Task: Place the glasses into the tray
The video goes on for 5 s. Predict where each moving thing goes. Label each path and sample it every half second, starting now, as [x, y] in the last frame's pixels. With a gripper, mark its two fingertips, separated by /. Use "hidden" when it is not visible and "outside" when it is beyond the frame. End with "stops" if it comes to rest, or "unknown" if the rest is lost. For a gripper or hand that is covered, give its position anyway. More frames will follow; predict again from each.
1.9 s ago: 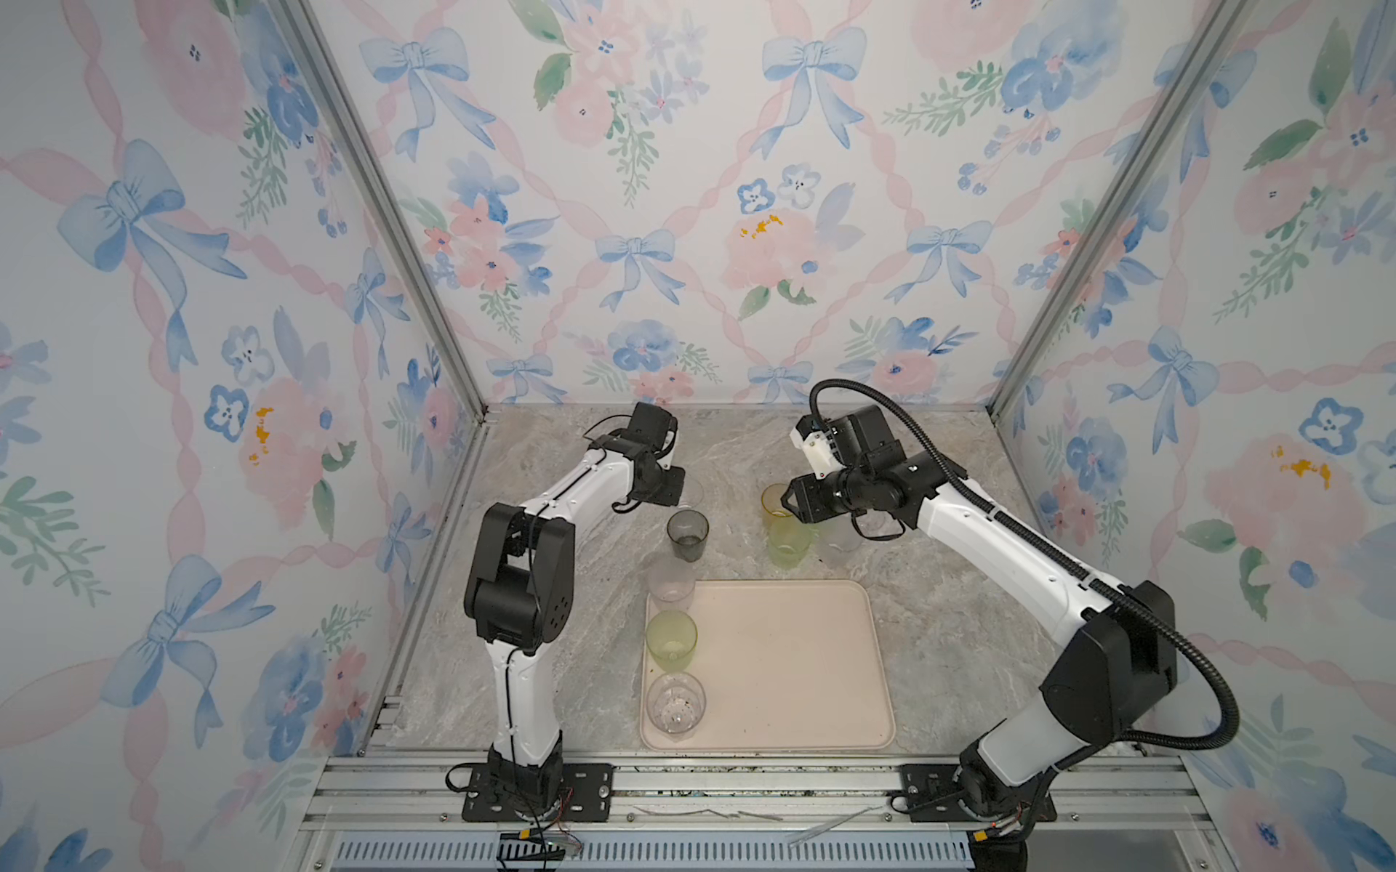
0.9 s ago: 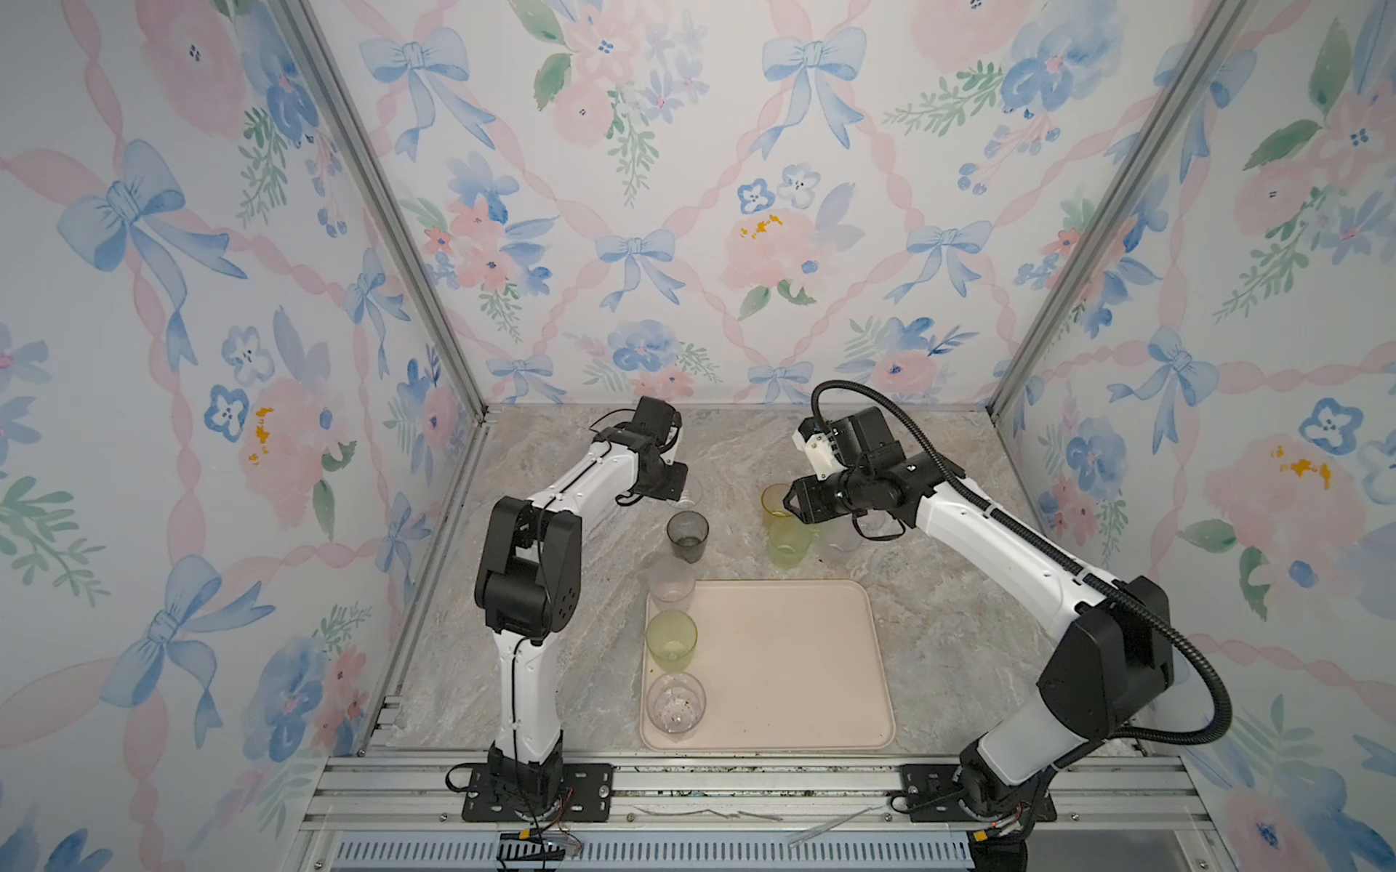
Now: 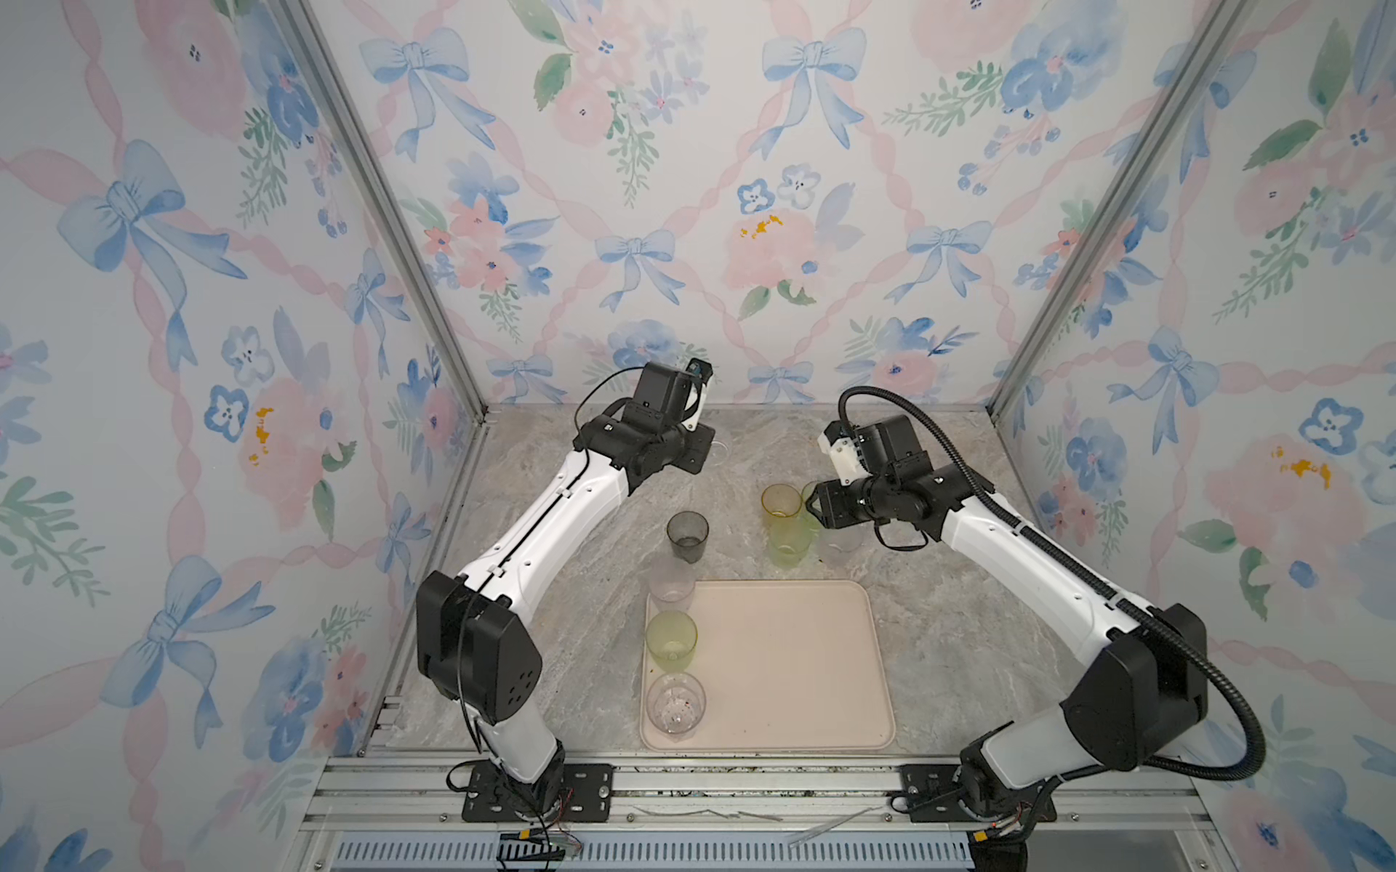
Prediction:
small clear glass: [700, 456] [750, 547] [748, 589] [739, 593] [738, 593] [737, 593] stops
robot's left gripper: [695, 438]/[695, 438] [741, 535]/[741, 535] [736, 575]/[736, 575] [729, 581]/[729, 581] [725, 579]/[728, 582] [720, 574]/[727, 580] [710, 542]/[716, 546] [651, 481]/[661, 484] [644, 485]/[656, 488] stops
robot's right gripper: [808, 505]/[829, 500] [819, 514]/[841, 510] [804, 537]/[825, 532] [795, 576]/[815, 569] [788, 584]/[808, 577] [784, 589]/[803, 583] [781, 599]/[793, 594] [770, 612]/[782, 608] [762, 614]/[774, 610] [754, 613]/[765, 609] [750, 611]/[761, 607]

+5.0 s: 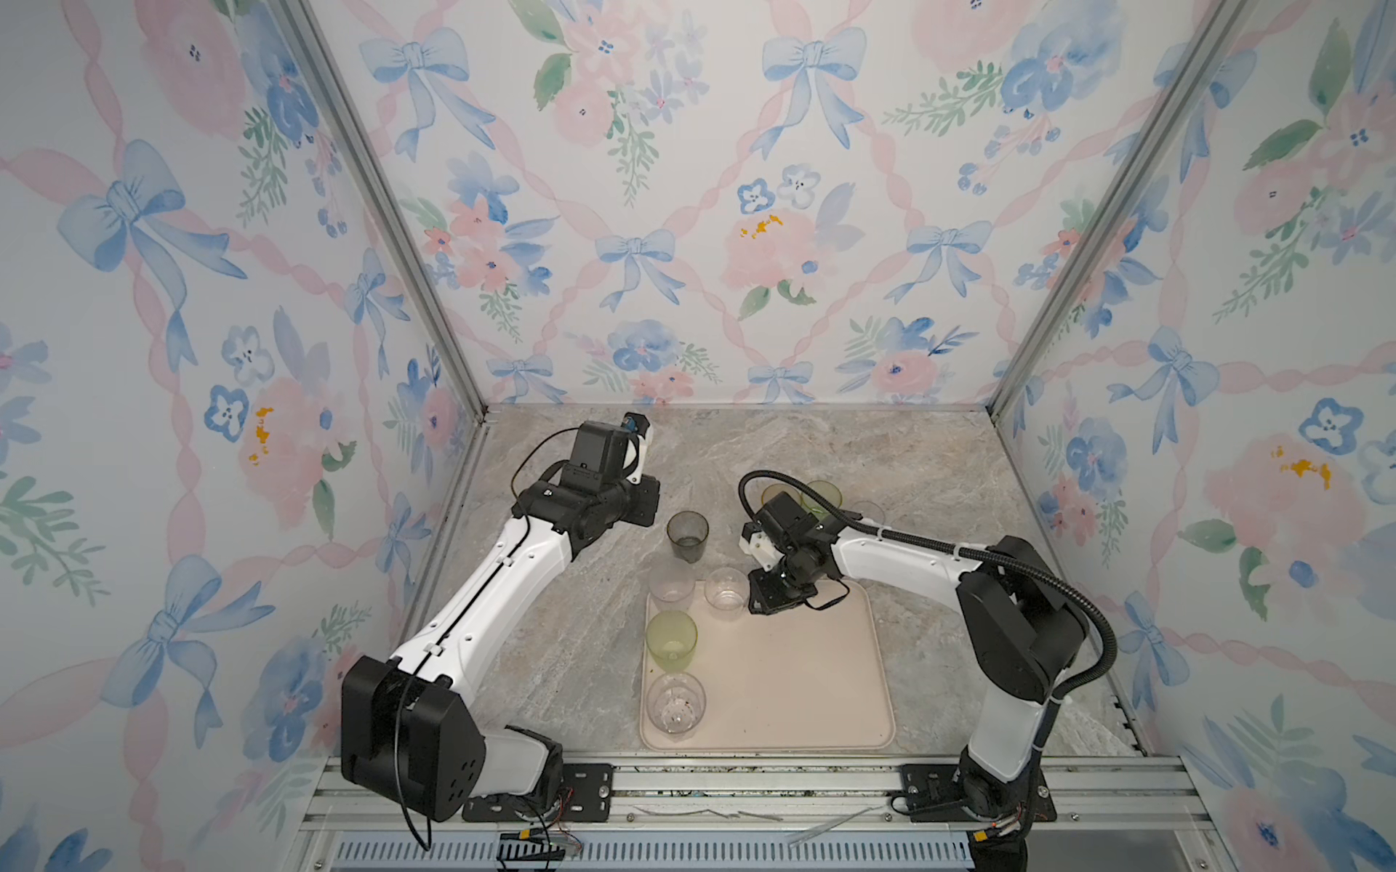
robot's right gripper: [750, 611]/[761, 607] [748, 613]/[762, 609] [752, 610]/[767, 606] [774, 594]/[790, 588] [728, 514]/[746, 505] [708, 511]/[725, 502] [700, 521]/[716, 513] [696, 523]/[709, 516] [692, 527]/[701, 522] [697, 524]/[697, 524] [703, 504]/[704, 504]

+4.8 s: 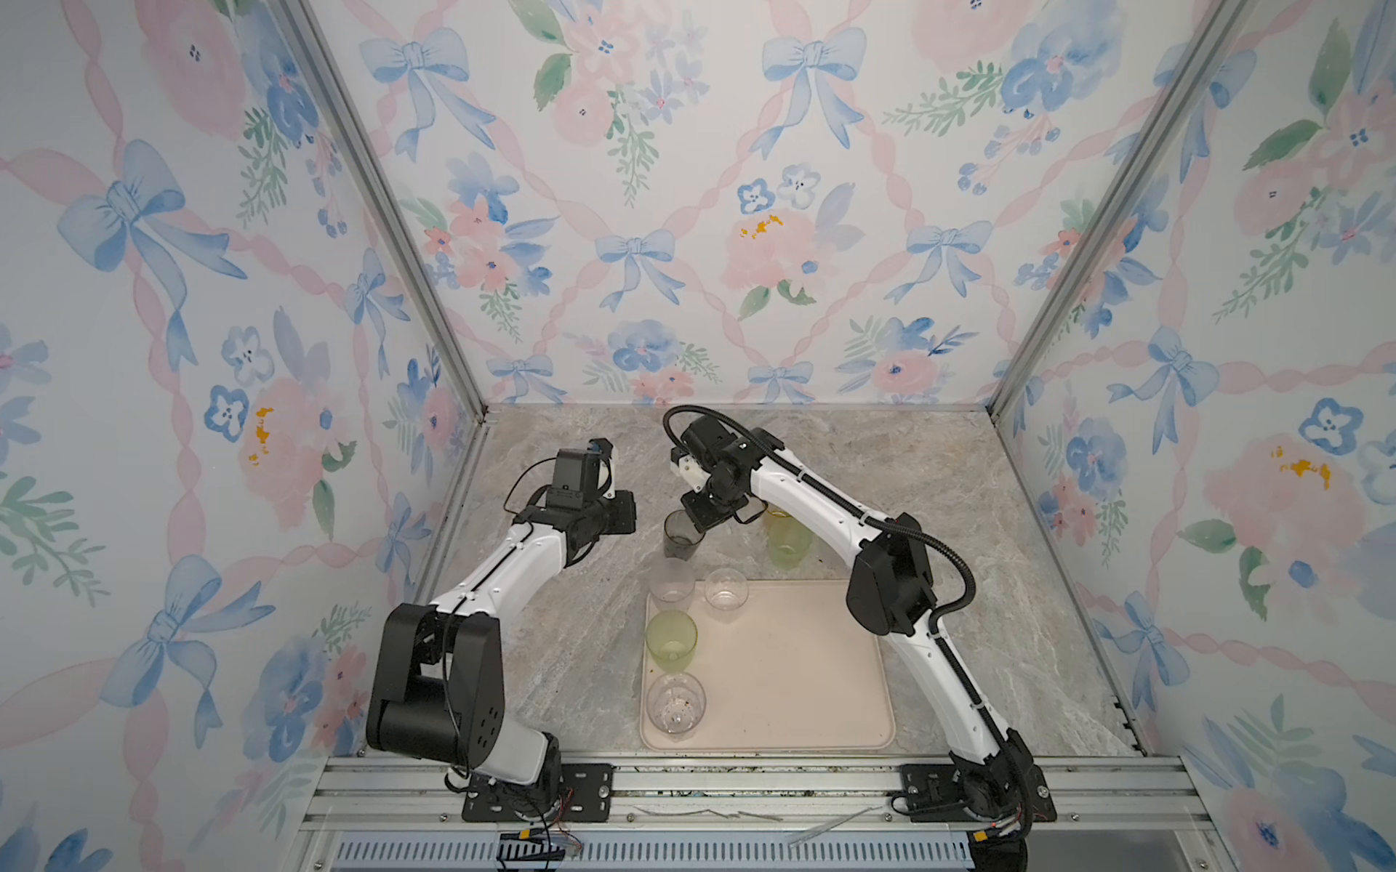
dark gray glass: [683, 534] [728, 503] [756, 529] [750, 616] [734, 643] stops
robot's left gripper: [623, 508]/[634, 508] [623, 508]/[634, 508] [630, 499]/[642, 499] [628, 496]/[641, 496] [635, 505]/[647, 506] [635, 506]/[648, 507] [635, 506]/[648, 507] [634, 507]/[648, 508] [635, 508]/[648, 510] [672, 496]/[683, 498] [736, 479]/[749, 483]
robot's right gripper: [697, 522]/[698, 521] [725, 468]/[726, 467] [786, 517]/[786, 516] [765, 607]/[765, 606] [749, 630]/[750, 629] [742, 629]/[742, 628] [742, 630]/[743, 629] [737, 632]/[748, 622] [758, 604]/[775, 593] [818, 541]/[838, 535] [849, 510]/[870, 508]

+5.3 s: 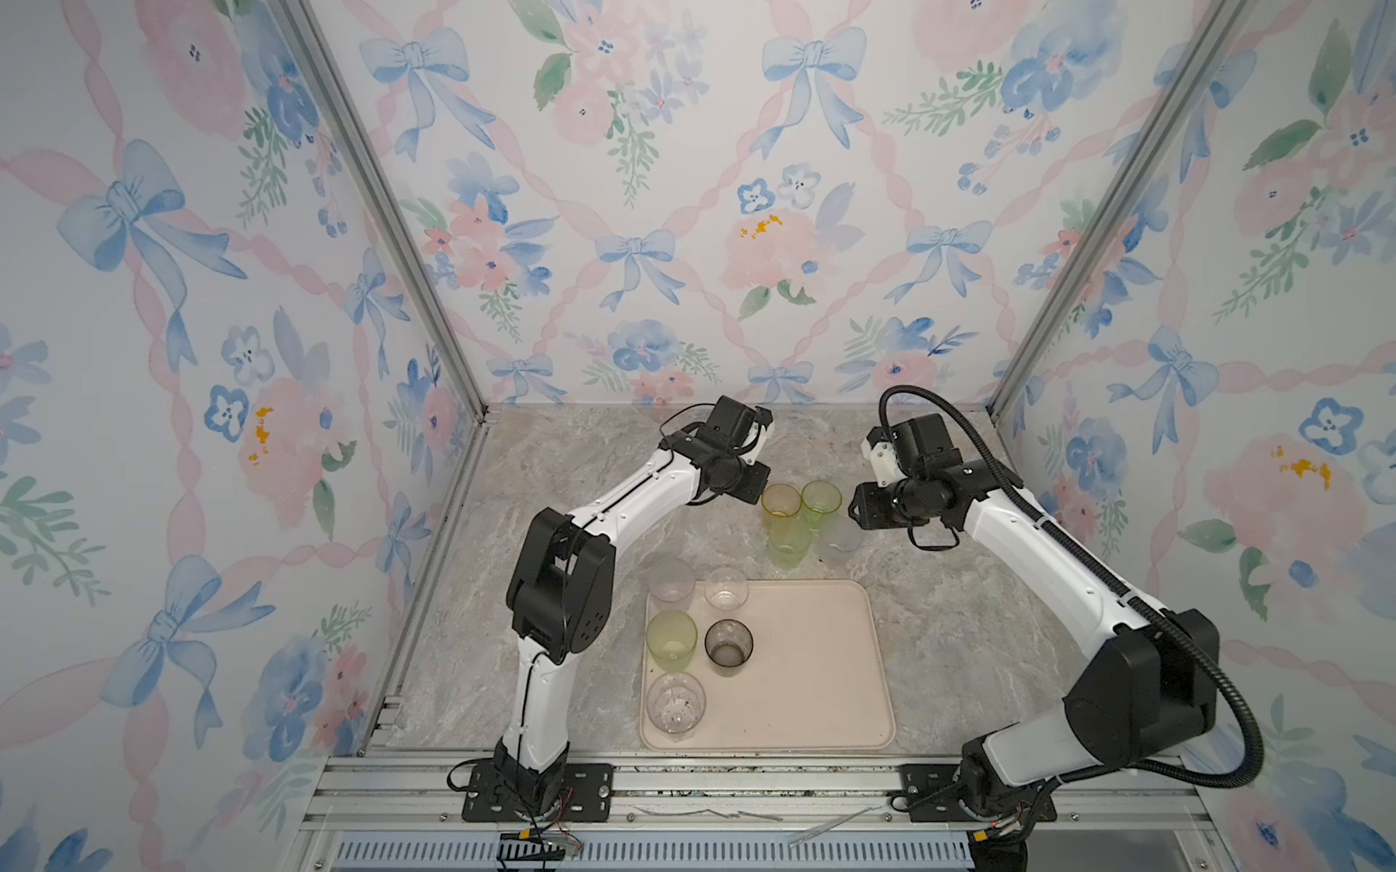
amber glass: [781, 508] [781, 508] [781, 508] [781, 508] [781, 508] [779, 506] [769, 500] [749, 452] [764, 588] [782, 695] [760, 707]
robot's left gripper: [751, 482]/[764, 487] [758, 483]/[773, 489] [761, 488]/[774, 494] [761, 491]/[772, 497] [764, 494]/[771, 498] [768, 493]/[769, 493] [758, 484]/[759, 484] [737, 434]/[737, 434] [757, 566]/[757, 566] [780, 674]/[780, 674] [749, 684]/[750, 684]
robot's right gripper: [850, 512]/[870, 511] [855, 514]/[874, 514] [857, 513]/[876, 513] [860, 516]/[879, 516] [862, 517]/[881, 518] [862, 516]/[881, 517] [860, 518]/[879, 519] [859, 515]/[877, 515] [857, 537]/[877, 537] [864, 547]/[884, 547] [865, 555]/[885, 555]

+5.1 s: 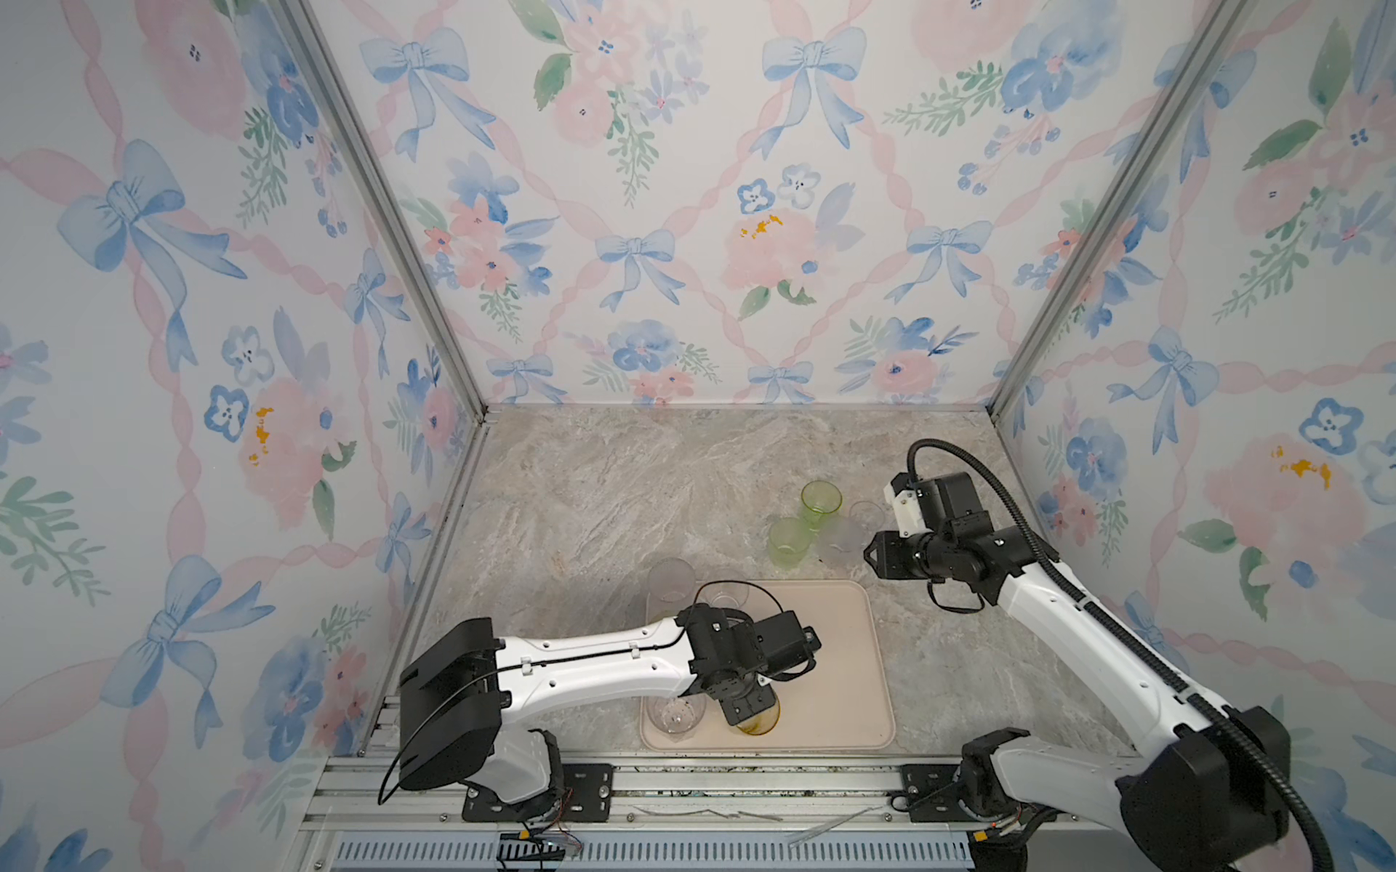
robot's left gripper: [745, 684]/[745, 684] [742, 677]/[742, 677] [738, 671]/[743, 681] [745, 634]/[752, 645] [716, 533]/[727, 540] [703, 517]/[715, 523] [702, 512]/[714, 518] [703, 512]/[715, 518] [703, 515]/[719, 523] [729, 489]/[747, 498] [759, 509]/[777, 519]
robot's right gripper: [864, 556]/[884, 555] [858, 560]/[878, 560] [840, 571]/[860, 568] [825, 610]/[834, 607] [802, 681]/[806, 679] [774, 693]/[777, 692] [766, 701]/[768, 700] [760, 709]/[761, 709] [764, 696]/[770, 694] [830, 581]/[854, 579] [857, 535]/[882, 533]

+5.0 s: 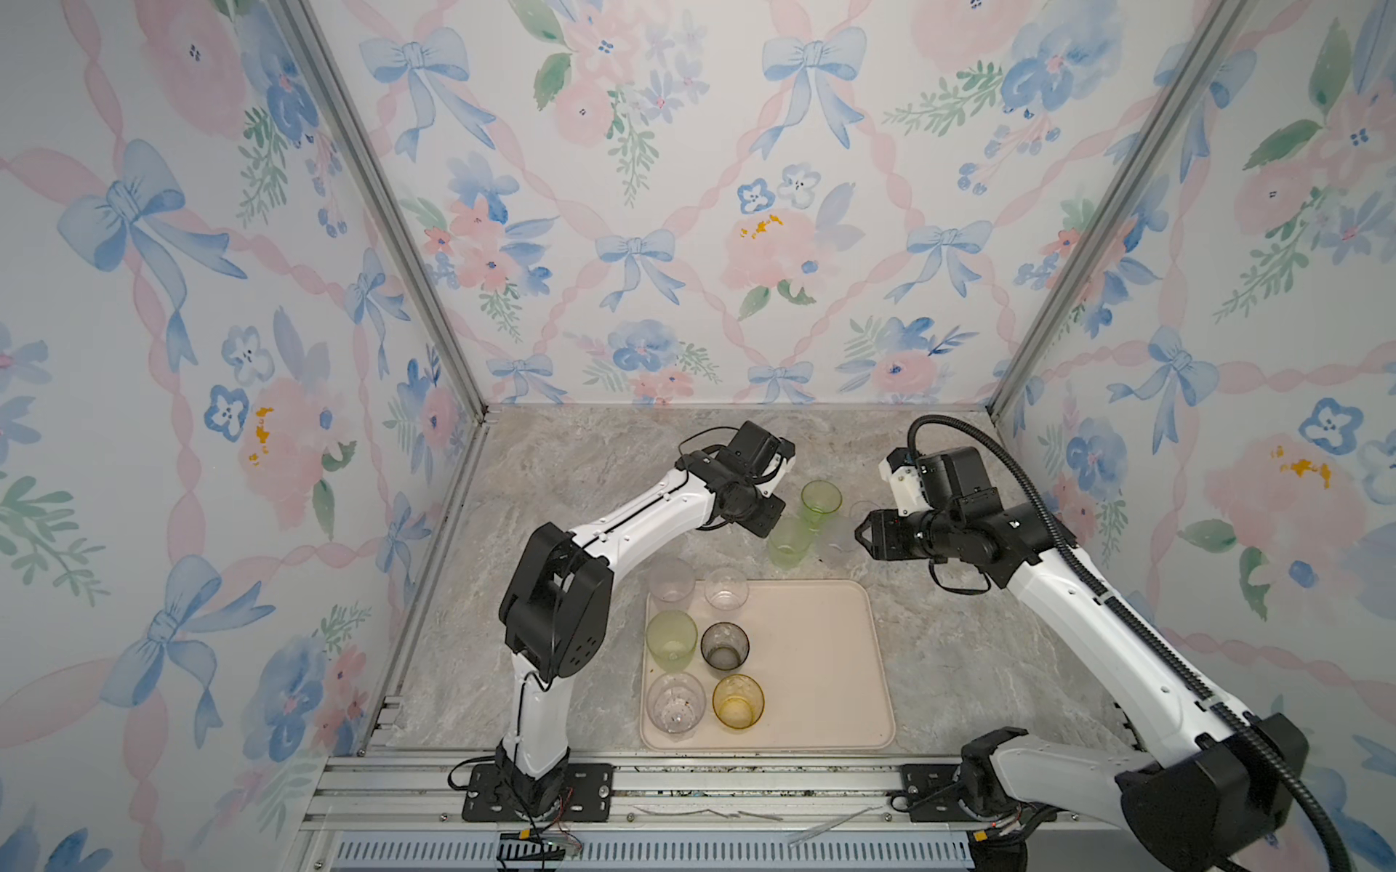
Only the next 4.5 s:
small light green glass: [787, 541] [787, 541] [787, 541] [787, 541] [787, 541] [787, 536] [789, 548] [784, 591] stops
robot's left gripper: [759, 511]/[777, 521] [769, 516]/[786, 527] [774, 515]/[788, 525] [774, 520]/[782, 526] [775, 528]/[777, 529] [774, 521]/[775, 522] [786, 534]/[787, 535] [772, 576]/[773, 577] stops

